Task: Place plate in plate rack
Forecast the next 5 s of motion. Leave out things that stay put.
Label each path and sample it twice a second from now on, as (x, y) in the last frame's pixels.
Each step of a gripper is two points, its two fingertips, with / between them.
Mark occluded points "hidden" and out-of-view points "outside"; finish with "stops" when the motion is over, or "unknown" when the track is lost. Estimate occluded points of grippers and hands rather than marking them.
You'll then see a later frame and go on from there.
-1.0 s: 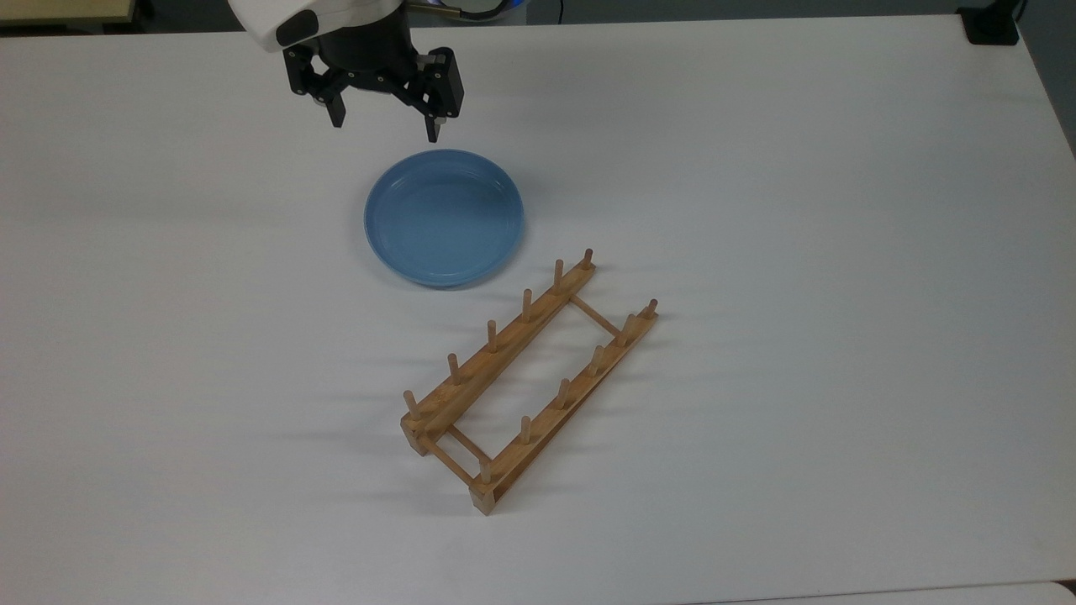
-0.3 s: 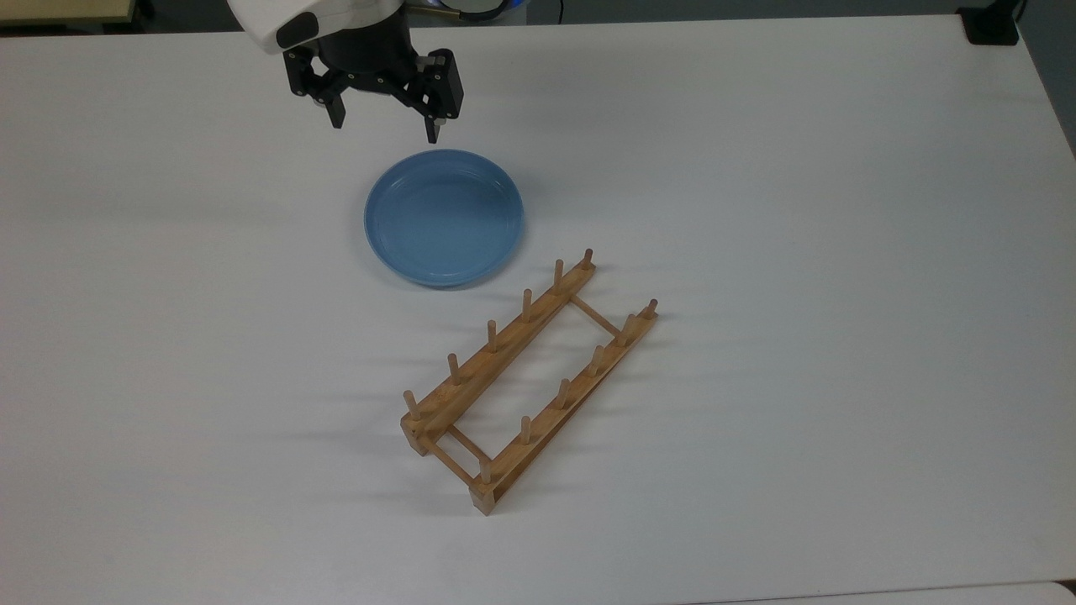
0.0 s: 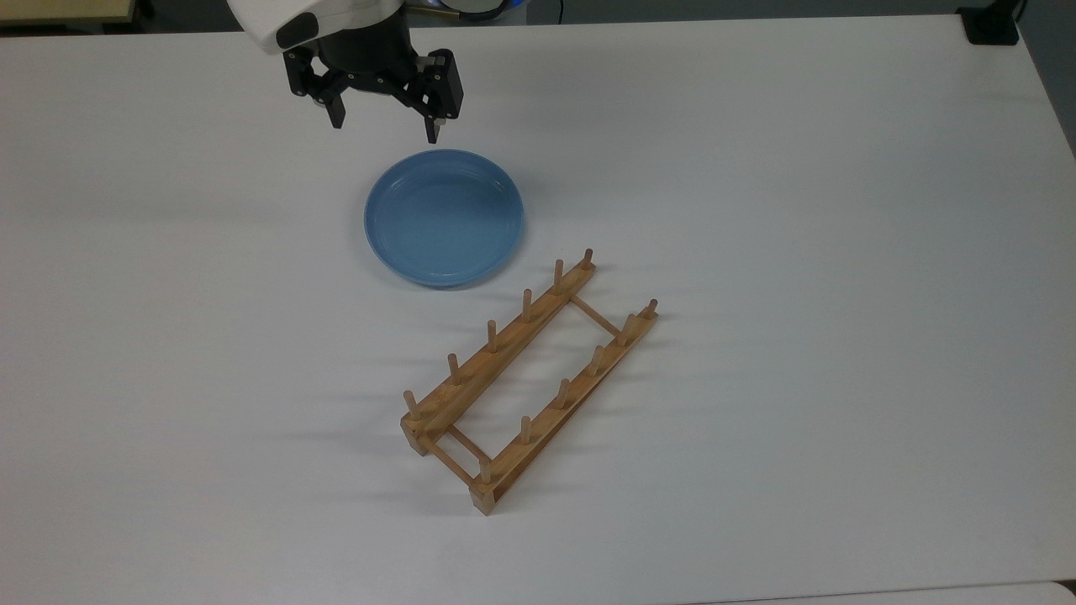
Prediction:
blue plate: (444, 218) (444, 218) (444, 218) (444, 218) (444, 218) (449, 218) (449, 225) (438, 234) (362, 246) (366, 252) (419, 265)
gripper: (344, 122)/(430, 136) (327, 131)/(410, 140) (305, 157)/(381, 157) (323, 202)/(388, 202) (334, 228)/(387, 228) (364, 234)/(388, 233) (379, 235)/(386, 235) (364, 233)/(370, 232) (271, 226)/(276, 226) (249, 215)/(256, 216) (299, 208)/(306, 209)

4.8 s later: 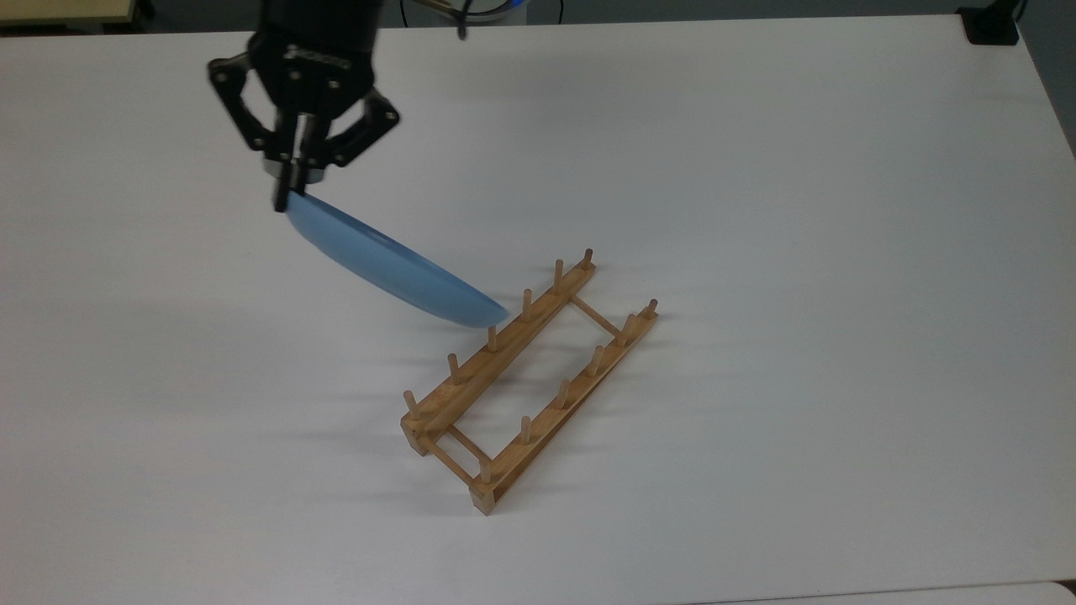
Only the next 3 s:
blue plate: (397, 261) (468, 275) (524, 286) (550, 293) (567, 297) (560, 313) (555, 323)
gripper: (277, 205)/(284, 207) (358, 213)/(364, 214) (435, 228)/(440, 230) (466, 253)/(470, 255) (506, 242)/(510, 244) (478, 239)/(519, 259) (480, 220)/(566, 262)

